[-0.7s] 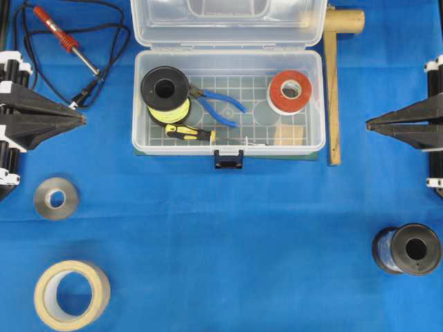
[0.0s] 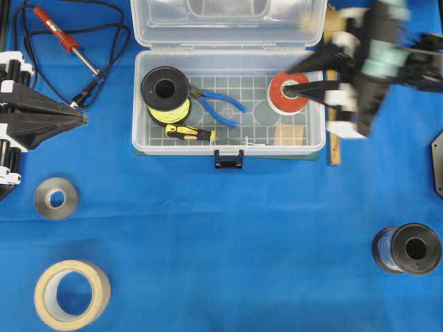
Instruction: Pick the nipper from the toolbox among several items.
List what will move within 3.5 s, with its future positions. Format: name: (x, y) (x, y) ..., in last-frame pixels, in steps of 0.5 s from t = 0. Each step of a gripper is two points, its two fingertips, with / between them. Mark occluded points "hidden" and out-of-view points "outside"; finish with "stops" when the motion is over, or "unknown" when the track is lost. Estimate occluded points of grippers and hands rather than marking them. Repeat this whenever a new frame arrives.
blue-handled nipper: (213, 103) (213, 103) (213, 103) (212, 98) (220, 119) (223, 173) (218, 223) (219, 231)
robot's right gripper: (288, 91)/(292, 68) (231, 104)/(242, 67) (224, 113)/(232, 82) (227, 100)/(229, 90) (245, 74)/(248, 62) (249, 175)/(248, 162) (240, 222)/(240, 211) (242, 227)/(242, 215)

